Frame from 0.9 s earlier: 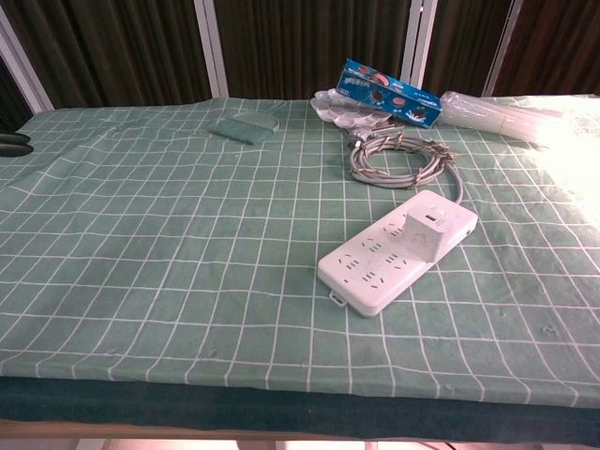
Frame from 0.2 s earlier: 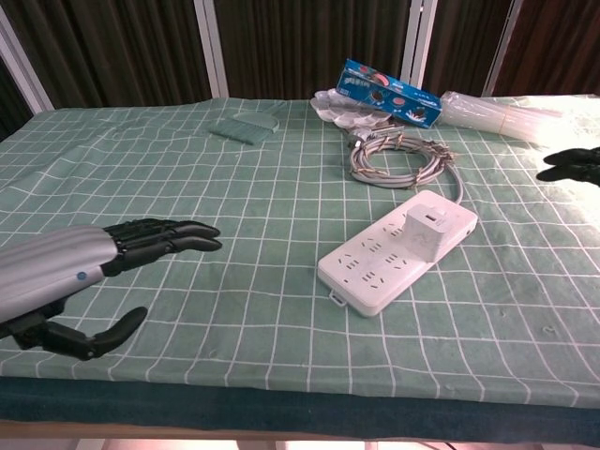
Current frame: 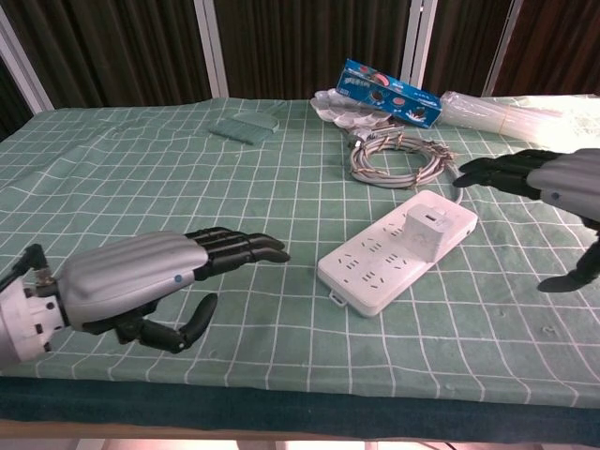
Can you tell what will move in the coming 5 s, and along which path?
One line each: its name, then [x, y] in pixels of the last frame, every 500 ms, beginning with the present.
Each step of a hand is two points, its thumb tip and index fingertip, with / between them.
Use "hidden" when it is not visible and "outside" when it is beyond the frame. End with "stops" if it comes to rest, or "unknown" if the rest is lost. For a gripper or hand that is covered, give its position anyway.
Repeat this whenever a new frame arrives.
white USB charger: [427, 233] [427, 233] [427, 233] [427, 233] [427, 233] [427, 233] [429, 234] [433, 229] [449, 210] [542, 217] [593, 260]
left robot hand: [214, 295]/[289, 258] [297, 291]/[358, 263] [327, 296]/[380, 271] [330, 303]/[384, 276] [328, 305]/[383, 278] [326, 307]/[383, 279] [326, 308]/[384, 279] [327, 308]/[386, 277] [326, 307]/[384, 278] [309, 279]/[365, 252] [287, 256]/[336, 220]
right robot hand: [540, 287]/[454, 184] [481, 284]/[405, 193] [469, 288]/[392, 201] [457, 286]/[384, 201] [437, 276]/[374, 207] [431, 269]/[388, 226] [431, 266]/[397, 235] [432, 260]/[403, 231] [444, 244]/[417, 212] [540, 251]/[515, 228] [594, 284]/[553, 265]

